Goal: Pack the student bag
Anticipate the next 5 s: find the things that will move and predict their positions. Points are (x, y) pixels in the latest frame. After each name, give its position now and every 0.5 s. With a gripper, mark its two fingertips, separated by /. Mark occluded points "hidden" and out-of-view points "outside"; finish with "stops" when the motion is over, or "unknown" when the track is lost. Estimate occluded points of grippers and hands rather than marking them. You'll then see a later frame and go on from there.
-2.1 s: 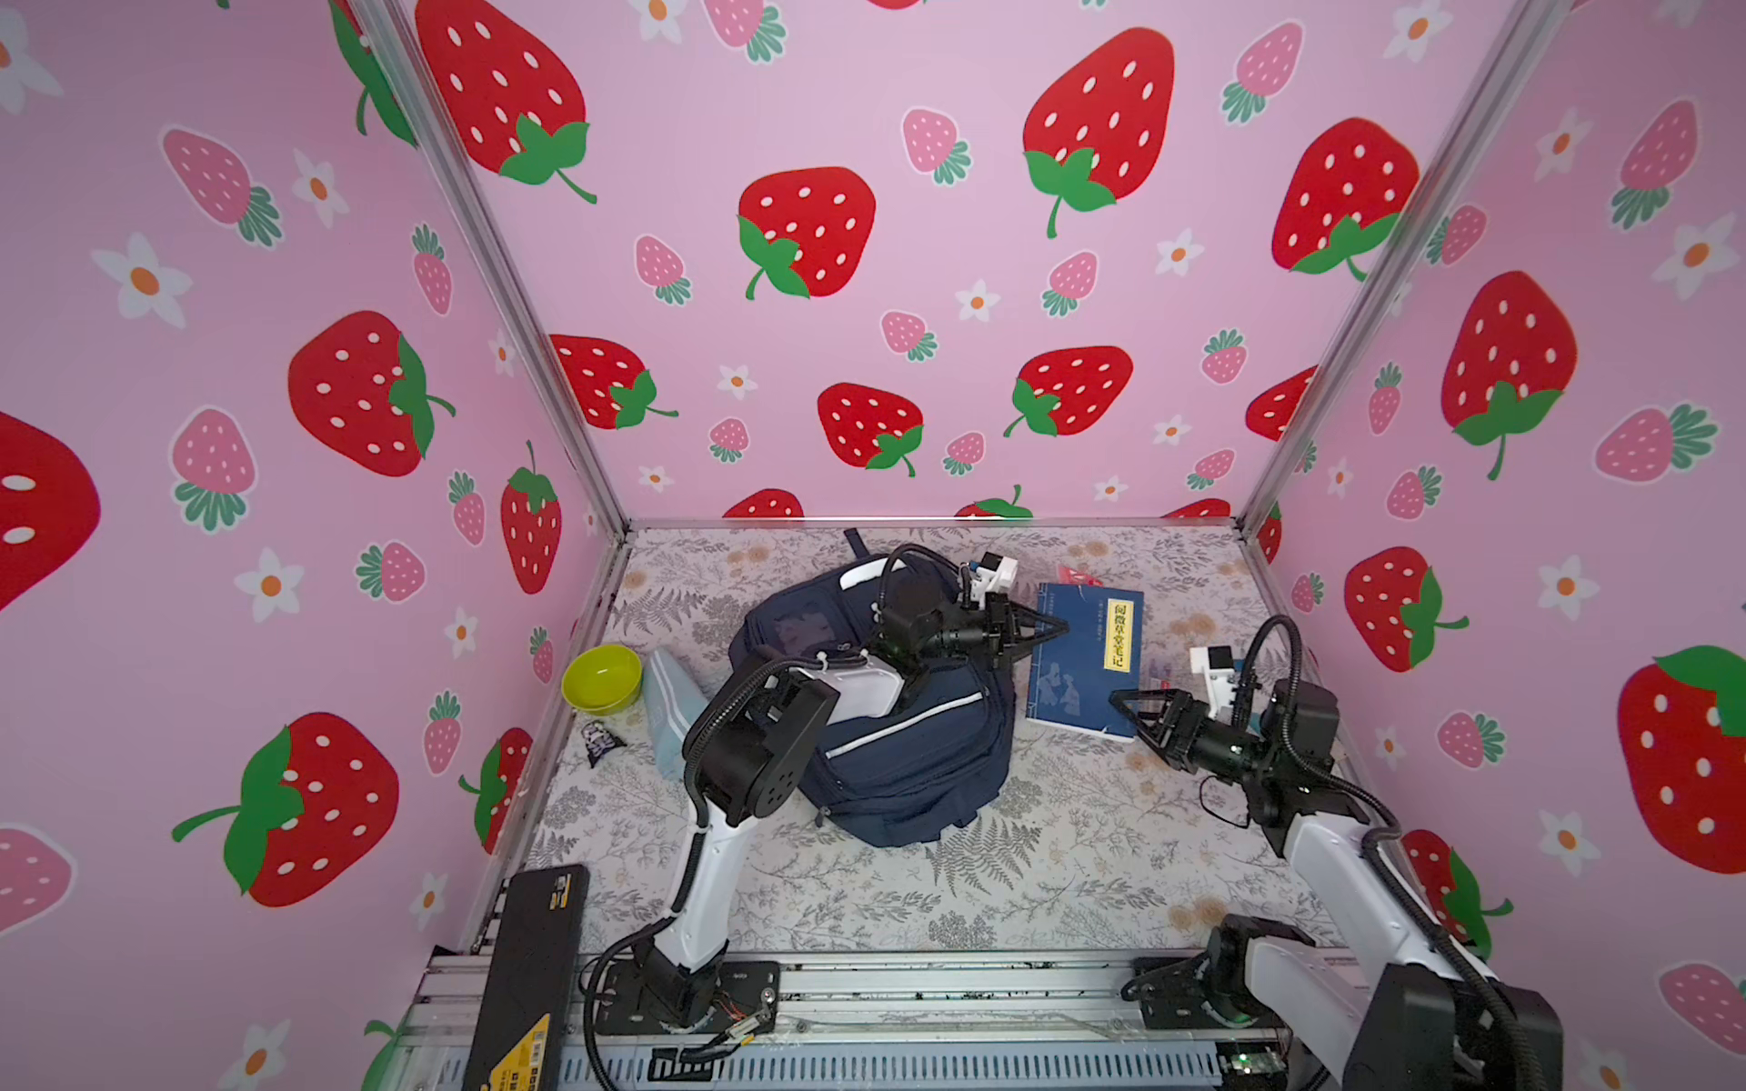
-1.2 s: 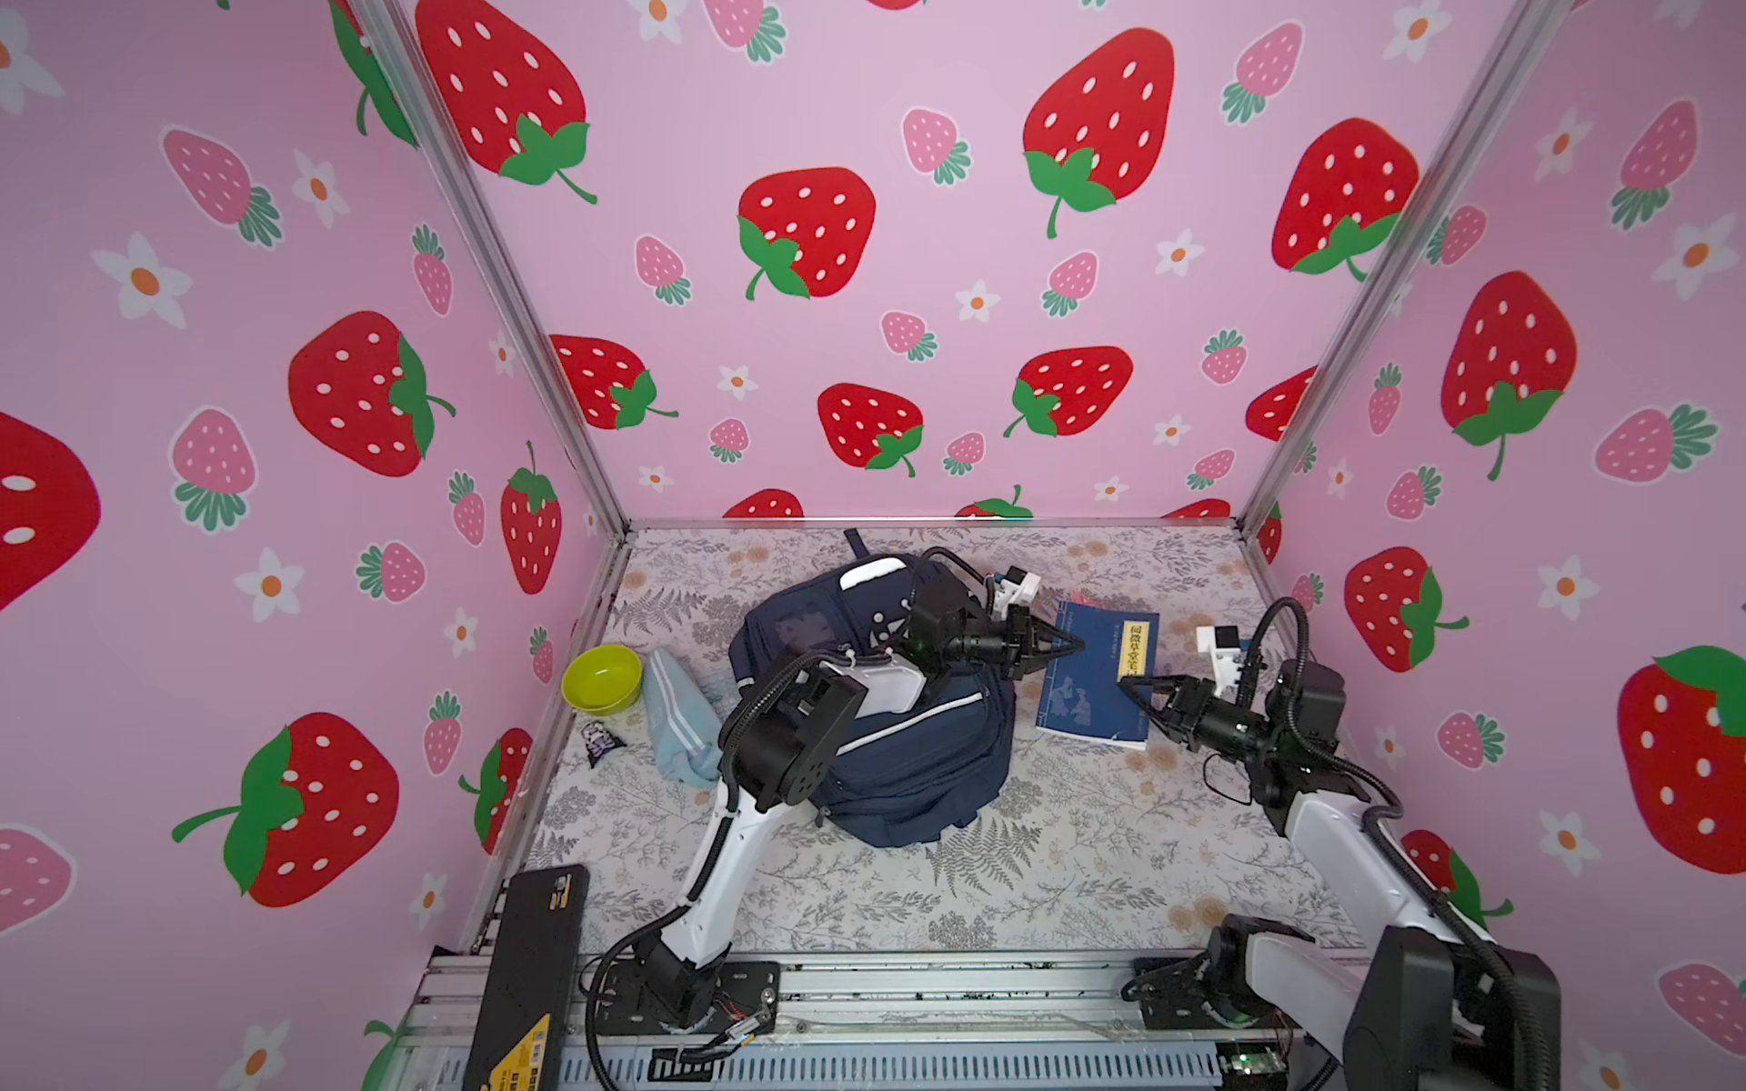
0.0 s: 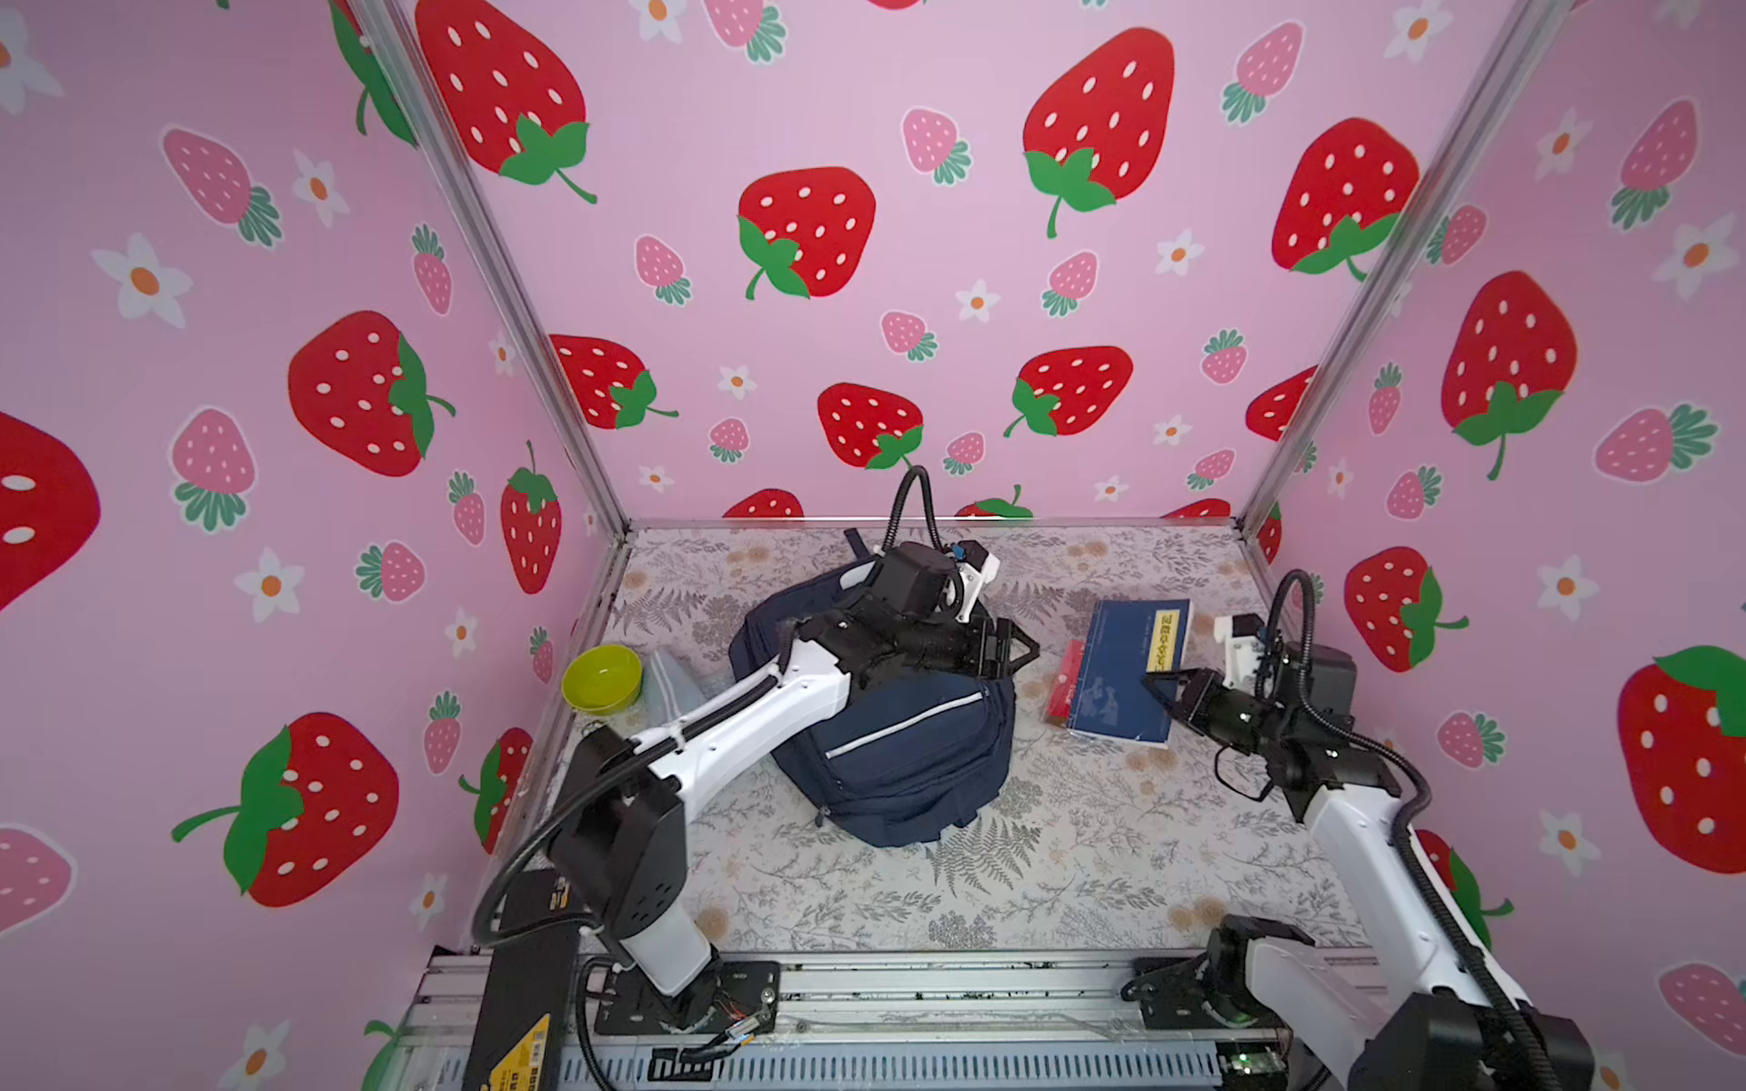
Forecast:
navy backpack: (881, 701) (881, 701) (881, 701) (888, 698) (915, 693) (928, 698) stops
blue book with yellow label: (1127, 671) (1113, 670) (1099, 668) (1099, 677) (1055, 718) (1010, 725) (990, 720) hidden hidden hidden hidden
robot's left gripper: (999, 645)/(1039, 652) (911, 773)/(940, 802) (925, 780)/(944, 799) (951, 745)/(954, 748) (961, 676)/(964, 676) (980, 679)/(983, 680) (996, 686)/(999, 686) (999, 689)/(1002, 689) (974, 692)/(997, 692) (896, 780)/(927, 777) (918, 776)/(943, 766)
robot's right gripper: (1143, 680)/(1145, 682) (1114, 676)/(1117, 678) (1114, 677)/(1117, 678) (1119, 683)/(1122, 685) (1072, 729)/(1074, 731) (1025, 726)/(1027, 729) (977, 713)/(979, 717) (990, 707)/(1013, 730) (1050, 748)/(1071, 758) (1021, 790)/(1046, 791) (965, 812)/(992, 808)

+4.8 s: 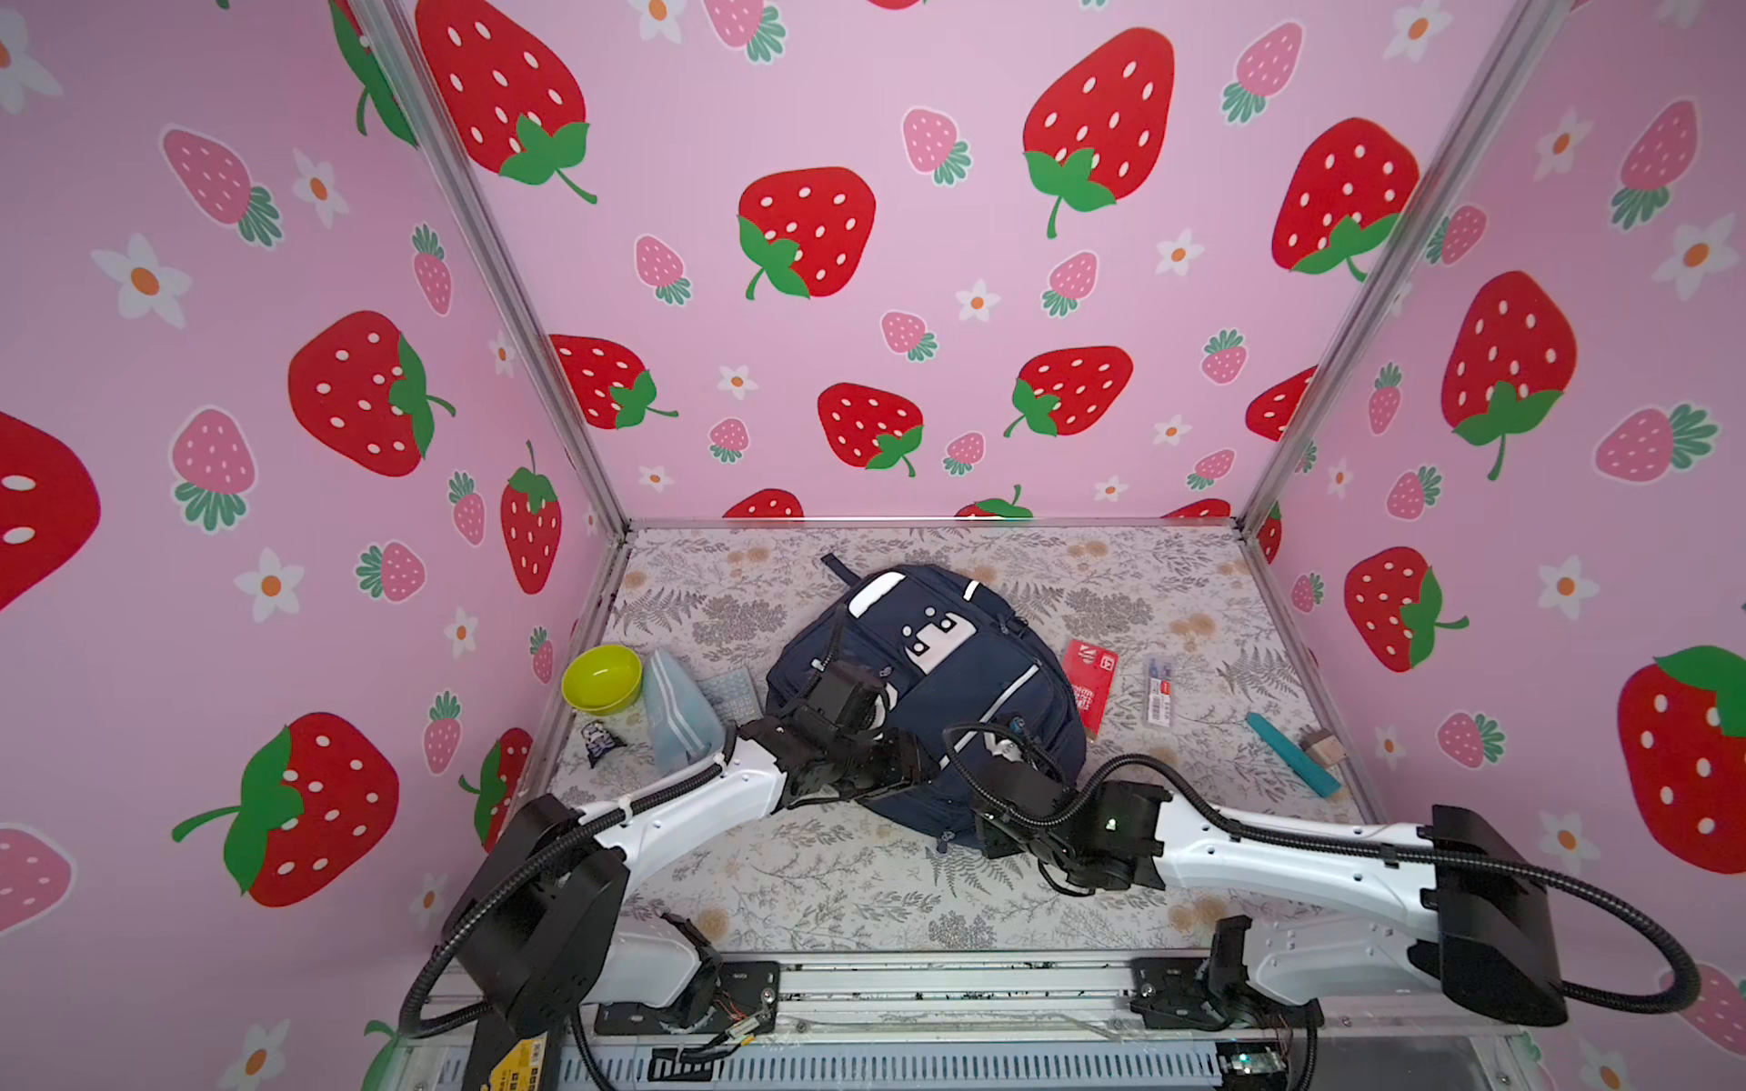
robot's left gripper: (909, 779)/(939, 769) (938, 760)/(942, 758) (955, 734)/(958, 731) (960, 730)/(963, 728) (960, 729)/(963, 727) (947, 727)/(950, 724) (901, 719)/(918, 707) (871, 805)/(904, 775) (898, 776)/(900, 774) (868, 747)/(869, 746) (860, 741)/(899, 724)
robot's right gripper: (973, 805)/(1000, 802) (953, 819)/(983, 814) (959, 823)/(992, 821) (965, 807)/(992, 807) (990, 800)/(993, 800) (1000, 805)/(1002, 805) (1014, 798)/(1016, 798) (931, 810)/(932, 809) (935, 807)/(936, 807) (1019, 770)/(1021, 770) (971, 783)/(972, 782)

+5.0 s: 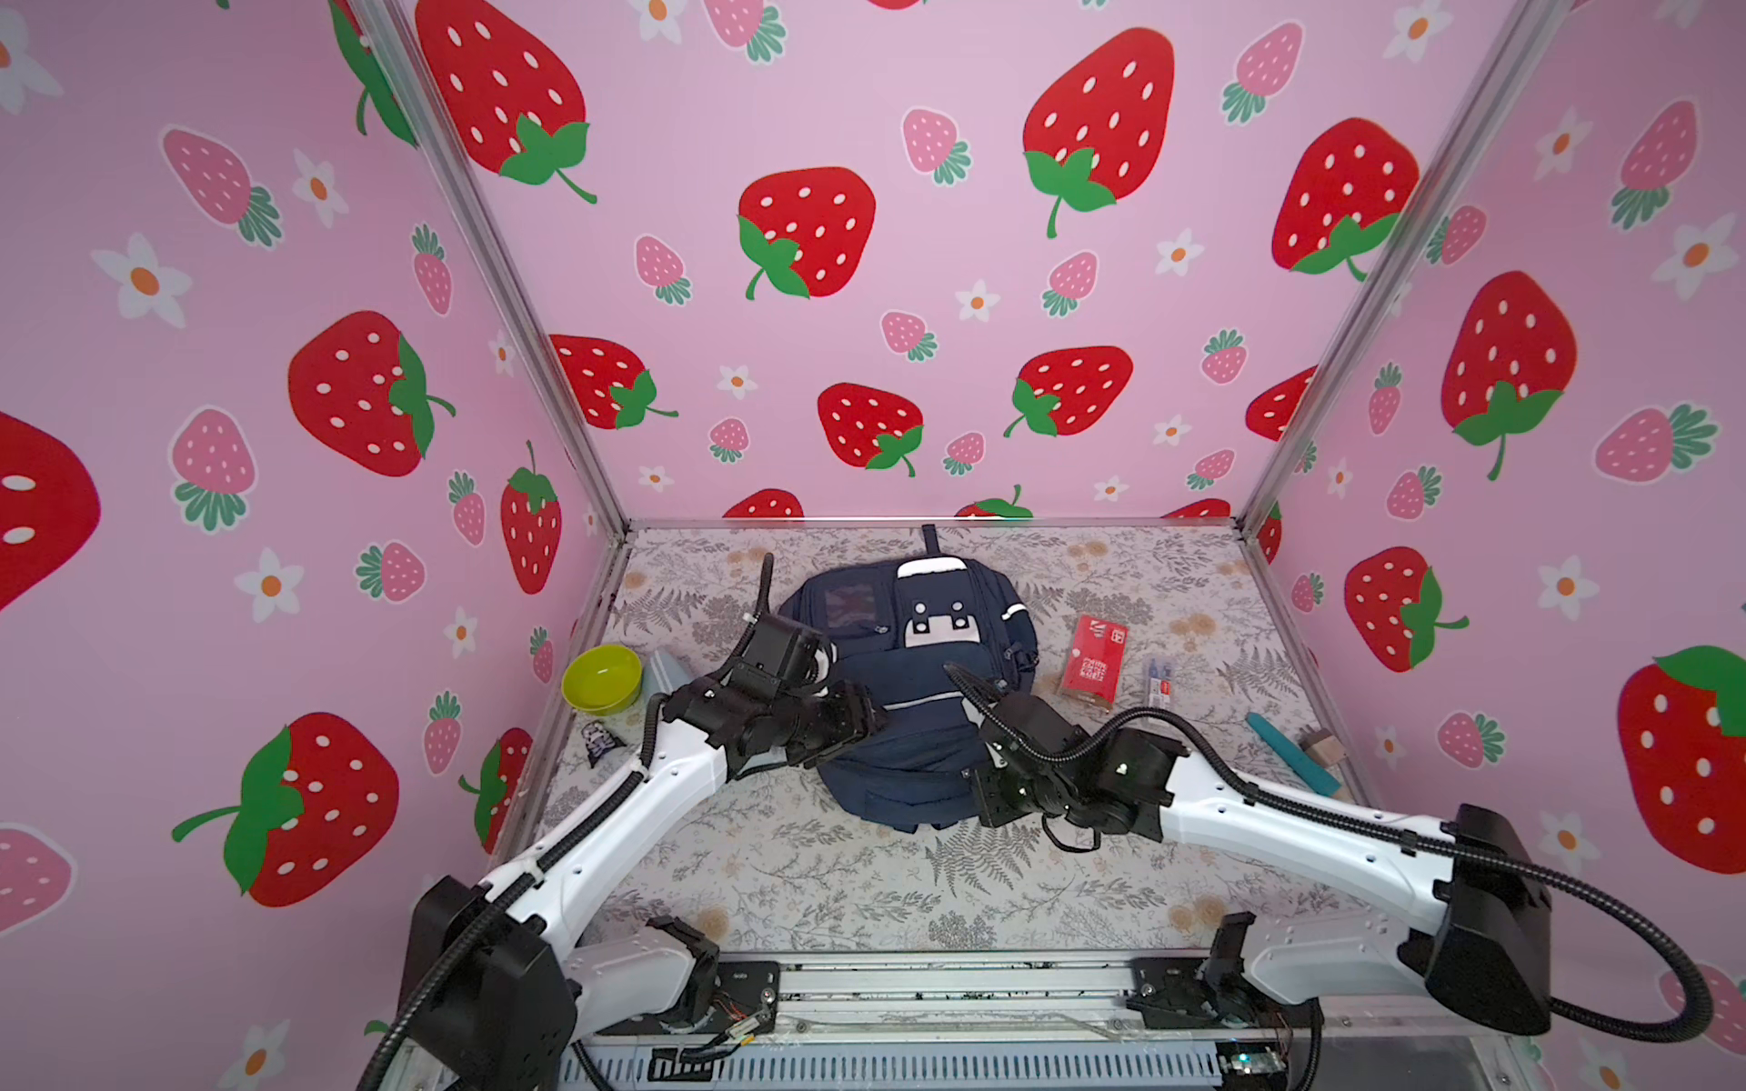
robot's left gripper: (854, 739)/(891, 721) (895, 798)/(932, 773) (918, 776)/(920, 775) (904, 773)/(905, 773) (900, 790)/(901, 789) (890, 738)/(925, 730) (875, 748)/(924, 763) (873, 734)/(912, 749) (879, 736)/(896, 741) stops
robot's right gripper: (972, 782)/(973, 782) (964, 786)/(966, 786) (959, 792)/(960, 792) (1027, 738)/(1029, 738) (1031, 731)/(1032, 731) (1036, 707)/(1074, 704) (1009, 674)/(1042, 674) (1000, 644)/(1025, 649) (988, 658)/(1007, 662) (991, 682)/(1002, 684) (999, 691)/(1002, 691)

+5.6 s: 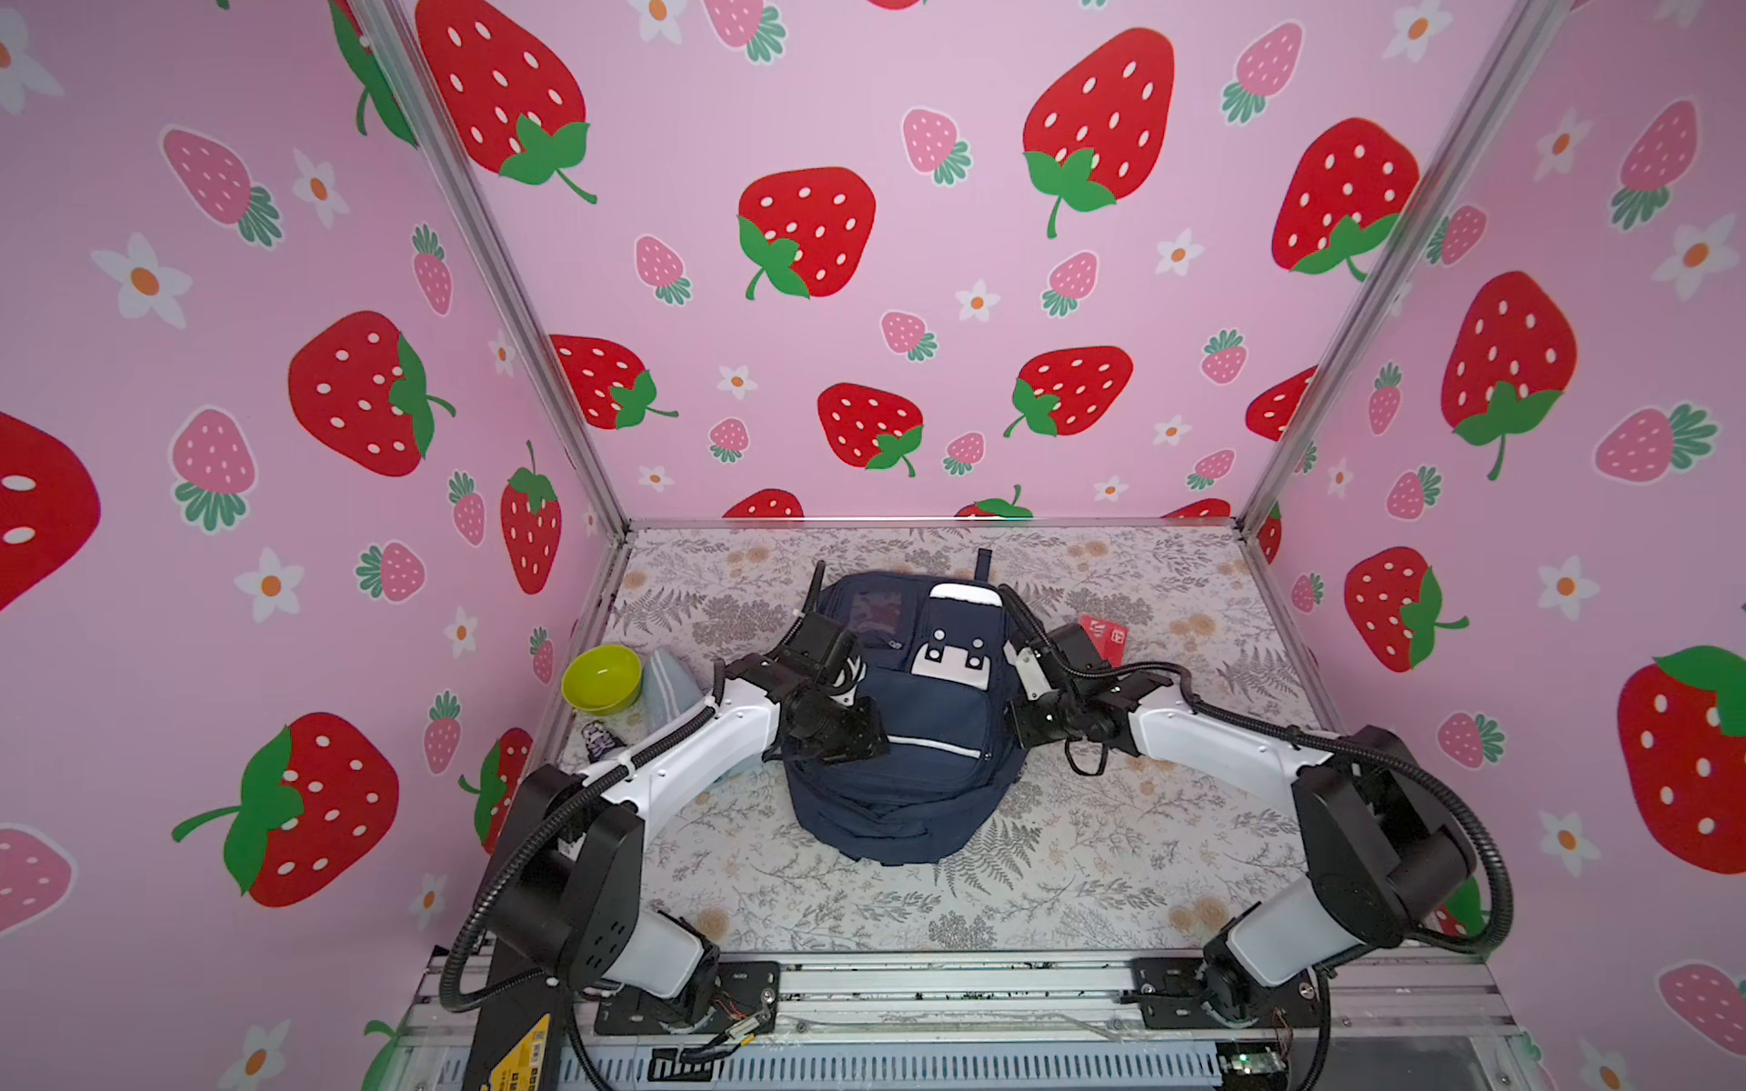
navy backpack: (908, 715) (908, 715) (908, 718) (911, 719) (916, 717) (920, 715) (918, 723) (917, 723) (932, 714) stops
robot's left gripper: (864, 751)/(890, 747) (859, 759)/(883, 754) (853, 769)/(892, 760) (854, 772)/(898, 755) (847, 798)/(900, 790) (880, 771)/(880, 771) (899, 698)/(899, 698) (814, 745)/(855, 737) (862, 748)/(863, 747) (871, 718)/(872, 717) (883, 751)/(885, 749)
robot's right gripper: (1007, 720)/(1014, 719) (1018, 728)/(1018, 728) (1014, 732)/(1014, 732) (1016, 739)/(1017, 739) (1019, 746)/(1019, 746) (1023, 747)/(1023, 747) (989, 798)/(989, 798) (998, 790)/(998, 789) (1001, 791)/(1001, 791) (942, 814)/(942, 814) (970, 724)/(970, 724)

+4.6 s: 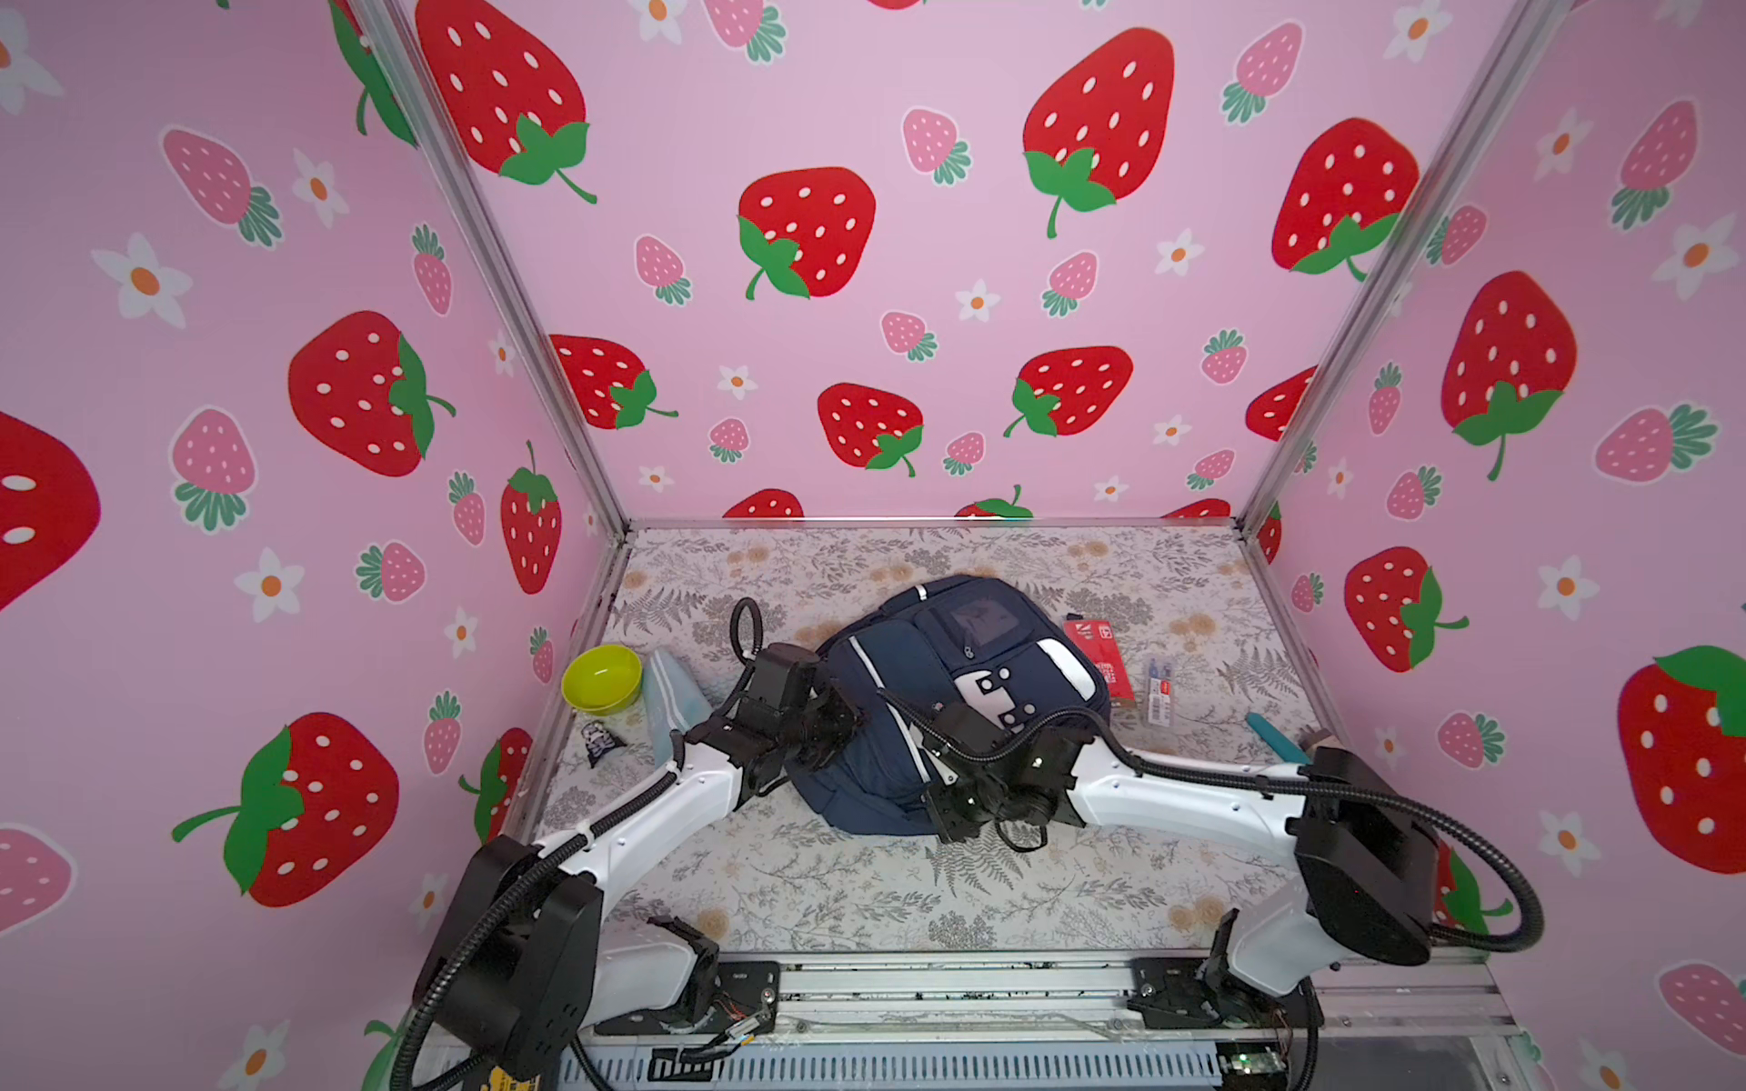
navy backpack: (947, 706) (938, 707) (929, 708) (919, 709) (919, 706) (919, 704) (918, 703) (912, 702) (899, 706) (886, 709) (883, 713)
robot's left gripper: (868, 717)/(869, 715) (896, 766)/(913, 752) (879, 714)/(927, 726) (874, 744)/(918, 782) (889, 728)/(899, 739) (886, 715)/(913, 743) (885, 742)/(904, 766) (902, 732)/(904, 733) (905, 737)/(906, 738) (908, 743)/(909, 745) (911, 749)/(913, 751)
robot's right gripper: (932, 808)/(932, 808) (983, 710)/(983, 710) (985, 732)/(985, 732) (1001, 730)/(1034, 724) (1039, 719)/(1075, 718) (1010, 752)/(1040, 747) (1001, 760)/(1037, 752) (990, 744)/(1027, 733) (1000, 727)/(1033, 714) (988, 721)/(1008, 712) (991, 696)/(1016, 689)

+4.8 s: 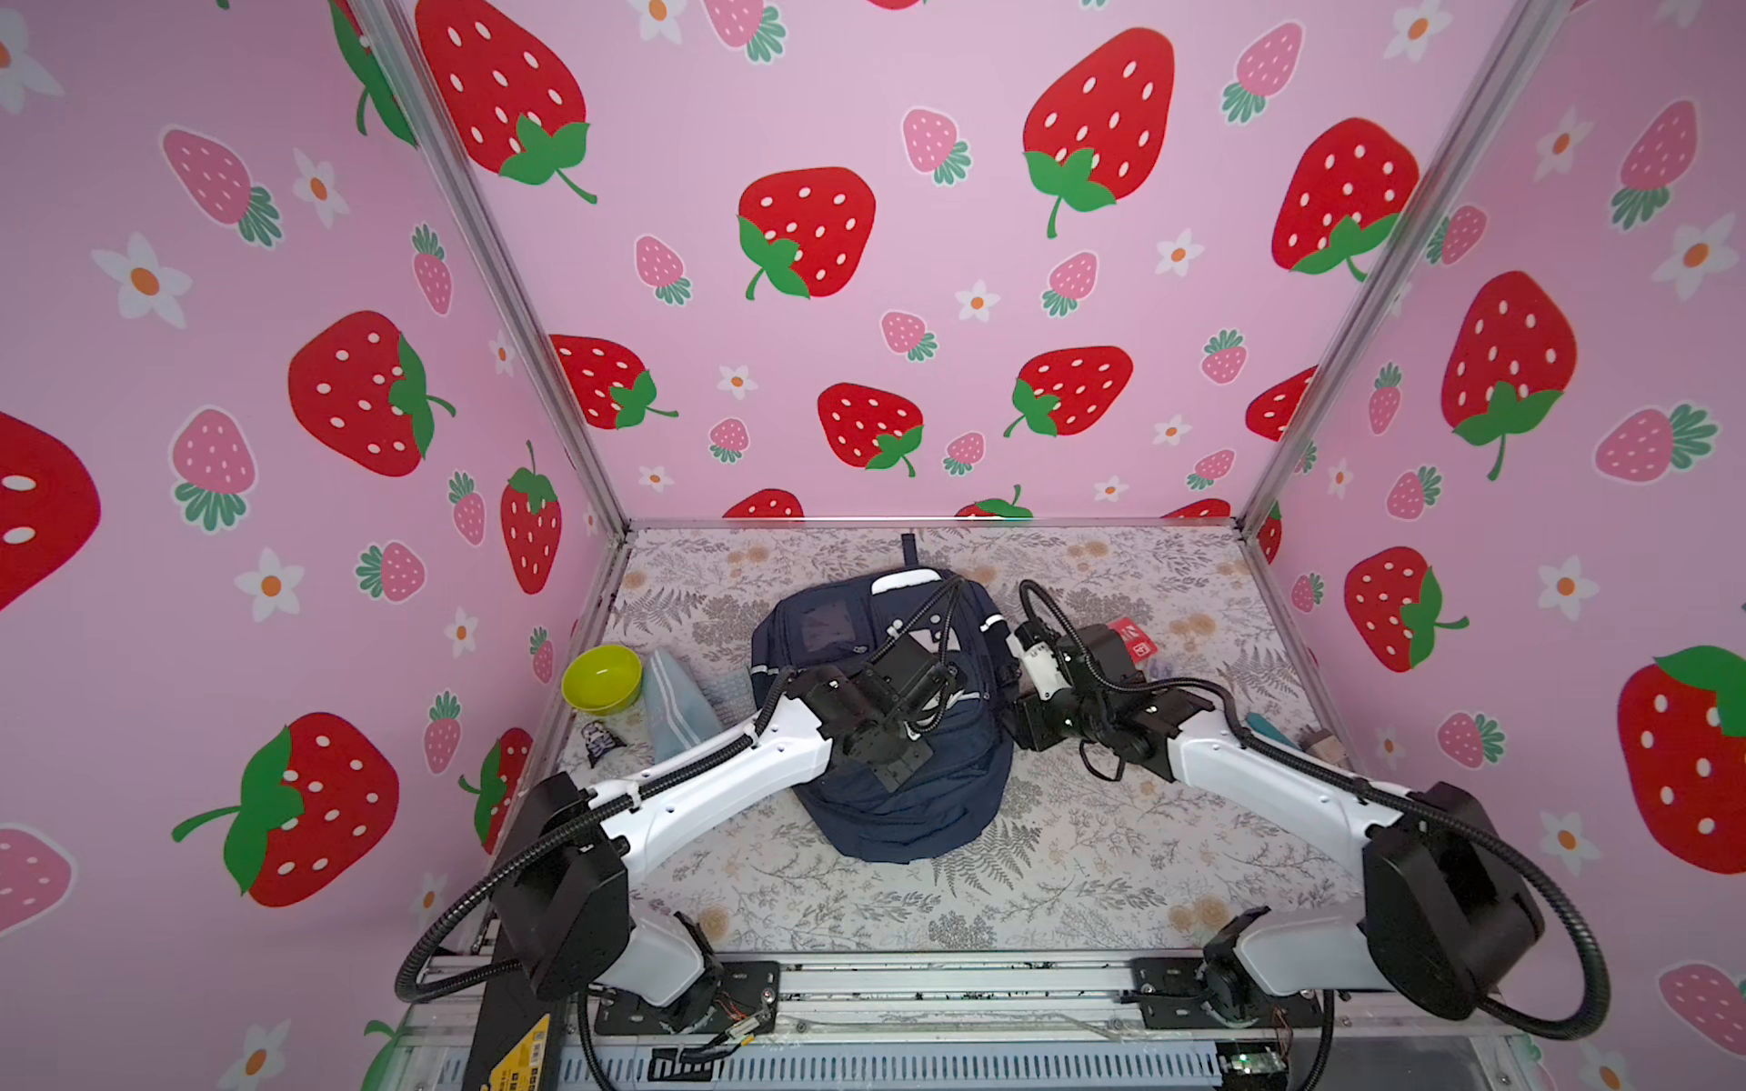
robot's right gripper: (993, 712)/(1022, 702) (984, 700)/(1002, 699) (971, 717)/(981, 718) (968, 736)/(971, 735) (969, 743)/(974, 741) (975, 751)/(979, 749) (979, 774)/(983, 772) (976, 771)/(977, 770) (991, 758)/(992, 758) (967, 802)/(968, 801) (904, 834)/(905, 833)

